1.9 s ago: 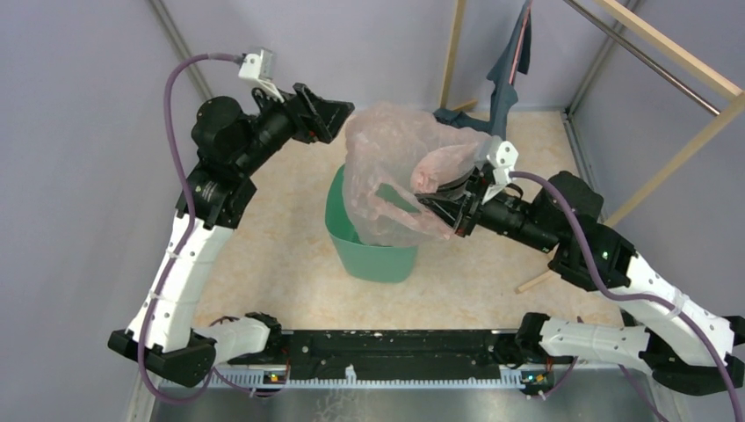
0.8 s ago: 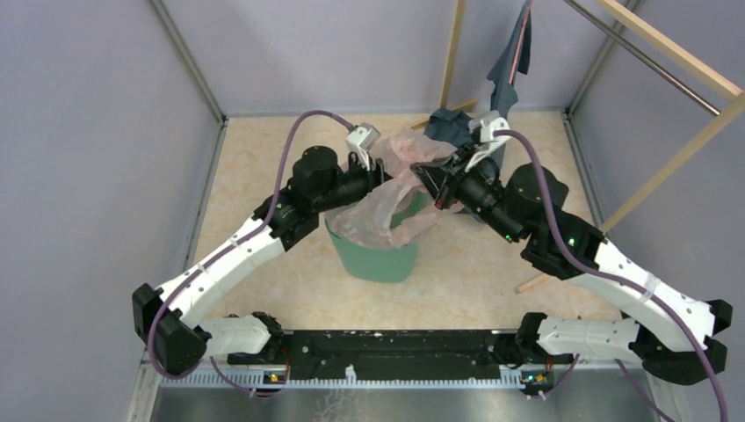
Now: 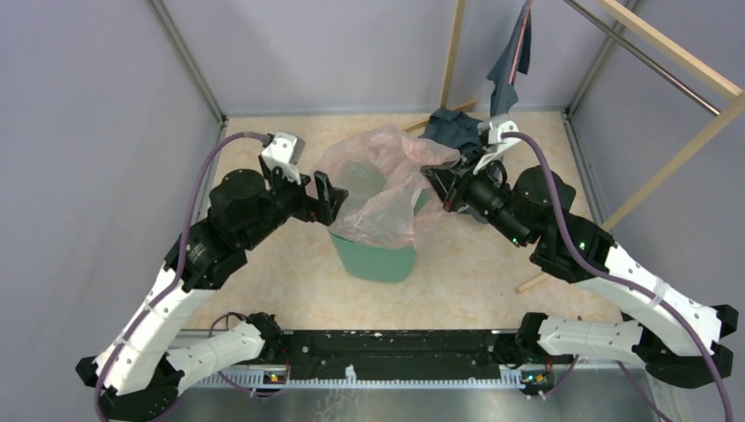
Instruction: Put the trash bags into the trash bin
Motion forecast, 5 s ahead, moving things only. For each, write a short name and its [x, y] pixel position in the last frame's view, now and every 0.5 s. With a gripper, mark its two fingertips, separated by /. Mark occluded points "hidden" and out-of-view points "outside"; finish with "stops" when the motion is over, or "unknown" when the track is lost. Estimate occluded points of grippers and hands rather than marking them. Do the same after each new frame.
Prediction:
translucent pink trash bag: [383, 187] [387, 187] [384, 190] [381, 188] [378, 188] [373, 188] [372, 196] stops
robot's left gripper: [312, 178]/[346, 191] [380, 207]/[391, 211] [344, 193]/[371, 205] [351, 215]/[369, 243] [366, 222]/[386, 239] [323, 194]/[344, 219] [321, 206]/[347, 219] [307, 220]/[335, 227] [319, 209]/[344, 216] [345, 194]/[366, 197] [342, 182]/[364, 186]
robot's right gripper: [423, 166]/[424, 166] [412, 167]/[412, 167] [391, 180]/[391, 180] [390, 173]/[391, 173] [378, 178]/[378, 178] [363, 189]/[363, 188] [358, 211]/[359, 211] [360, 232]/[360, 232] [364, 207]/[364, 207] [358, 206]/[358, 206] [366, 204]/[368, 203]

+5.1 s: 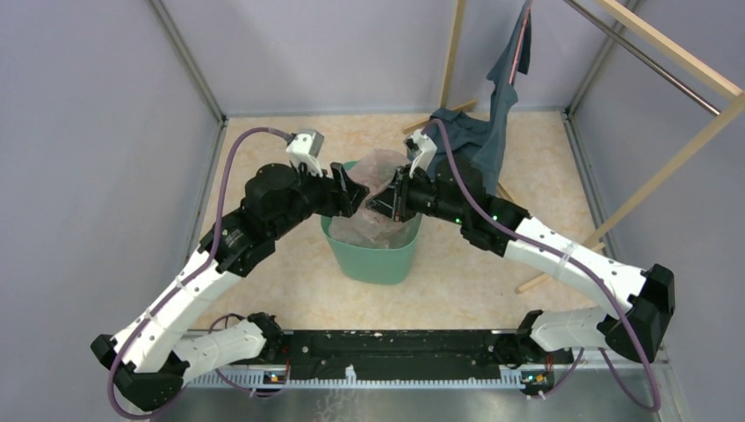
translucent pink trash bag: [374, 200] [374, 200] [370, 198] [366, 198] [362, 196] [360, 194] [360, 198] [360, 202] [365, 196] stops
robot's left gripper: [342, 184]/[367, 189] [360, 185]/[360, 185] [341, 196]/[341, 196] [326, 204]/[326, 204] [305, 206]/[305, 206] [295, 211]/[295, 211] [302, 213]/[302, 213] [305, 216]/[305, 216] [307, 220]/[307, 220] stops
robot's right gripper: [367, 202]/[369, 202] [365, 205]/[381, 194] [379, 216]/[396, 195] [376, 225]/[387, 209] [389, 191]/[389, 191] [374, 193]/[400, 173] [375, 195]/[406, 174] [388, 200]/[394, 195] [413, 173]/[414, 173] [417, 190]/[438, 180] [399, 221]/[424, 190]

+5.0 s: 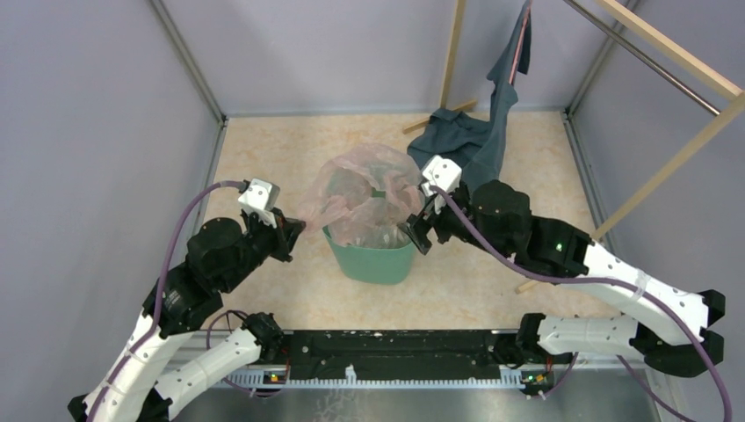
translucent pink trash bag: [365, 197] [362, 197] [366, 198] [368, 199] [363, 199] [360, 196] [362, 196] [362, 199] [366, 205] [378, 207] [382, 211]
robot's left gripper: [304, 222]/[304, 222] [303, 221]/[303, 221] [304, 215]/[304, 215] [337, 195]/[337, 195] [298, 194]/[302, 196] [282, 201]/[306, 194] [321, 203]/[337, 193] [308, 196]/[308, 196] [281, 227]/[281, 227] [279, 230]/[279, 230] [288, 253]/[288, 253]
robot's right gripper: [399, 222]/[424, 189] [411, 189]/[413, 188] [424, 221]/[425, 220] [356, 230]/[357, 230] [358, 229]/[358, 229] [356, 219]/[356, 219] [357, 219]/[357, 219] [399, 228]/[399, 228] [451, 241]/[451, 240] [472, 247]/[473, 247] [471, 246]/[473, 245]

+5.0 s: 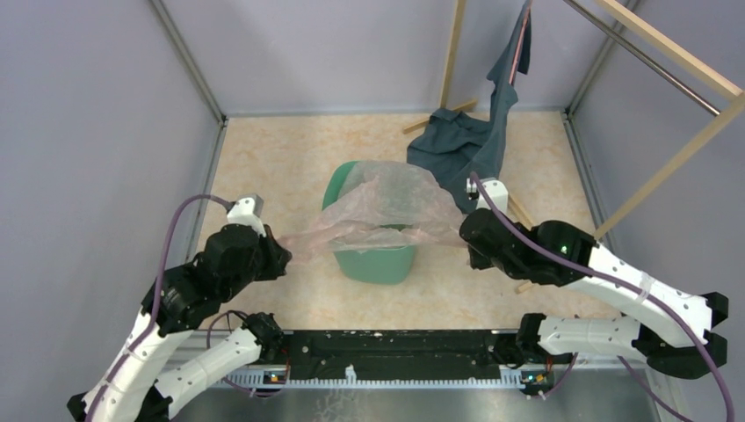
translucent pink trash bag: [382, 211] [380, 212] [377, 210] [377, 209] [379, 208] [377, 209] [375, 204] stops
robot's left gripper: [289, 253]/[289, 253] [276, 245]/[276, 245] [291, 242]/[291, 242] [281, 240]/[311, 239] [274, 216]/[309, 227] [311, 203]/[326, 207] [317, 186]/[318, 187] [315, 179]/[315, 179] [318, 179]/[318, 179] [319, 178]/[319, 178] [320, 170]/[320, 170]
robot's right gripper: [471, 246]/[472, 246] [466, 256]/[467, 256] [451, 253]/[461, 249] [435, 228]/[466, 215] [434, 222]/[467, 204] [435, 205]/[449, 198] [441, 179]/[442, 178] [421, 185]/[444, 175] [428, 161]/[429, 161] [399, 198]/[400, 198] [415, 175]/[415, 175]

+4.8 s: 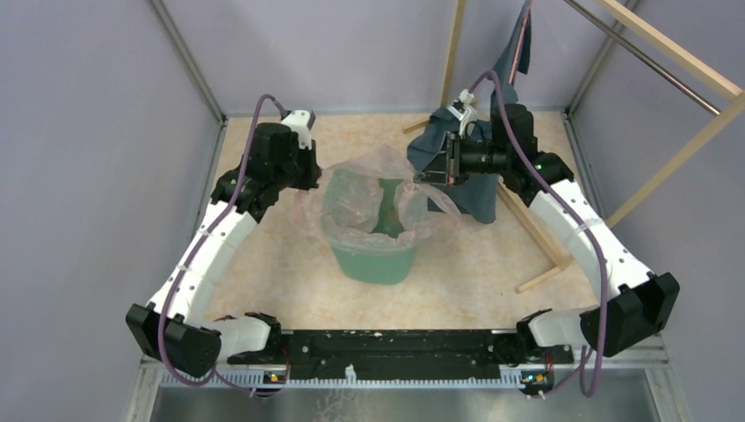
robot's left gripper: [319, 172]/[319, 172] [324, 165]/[324, 165] [328, 153]/[328, 153] [337, 162]/[337, 162] [337, 170]/[337, 170] [338, 171]/[338, 171] [338, 173]/[338, 173] [336, 194]/[336, 194] stops
robot's right gripper: [413, 179]/[413, 179] [422, 169]/[423, 170] [429, 165]/[431, 165] [433, 186]/[434, 186] [442, 169]/[460, 164] [426, 175]/[434, 173] [425, 177]/[425, 177] [428, 195]/[428, 195] [449, 182]/[466, 183] [430, 191]/[442, 188] [433, 191]/[433, 191]

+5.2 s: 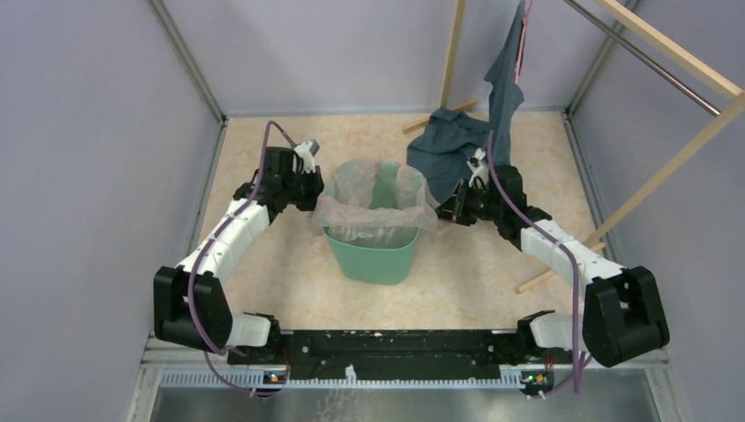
translucent pink trash bag: [374, 203] [375, 203] [374, 204] [374, 204] [374, 204] [375, 205] [374, 208] [374, 214] [374, 219] [373, 223] [371, 226]
robot's left gripper: [334, 203]/[334, 203] [291, 208]/[315, 206] [279, 238]/[302, 222] [307, 250]/[314, 226] [311, 248]/[311, 222] [317, 233]/[317, 233] [304, 245]/[304, 245] [302, 246]/[302, 246] [309, 252]/[309, 252] [327, 271]/[327, 271] [335, 278]/[335, 278]
robot's right gripper: [432, 213]/[432, 213] [442, 215]/[448, 215] [444, 216]/[460, 227] [438, 213]/[444, 237] [434, 229]/[441, 254] [433, 238]/[433, 239] [436, 257]/[436, 257] [440, 252]/[441, 253] [438, 254]/[438, 254] [421, 263]/[422, 263] [412, 264]/[413, 264]

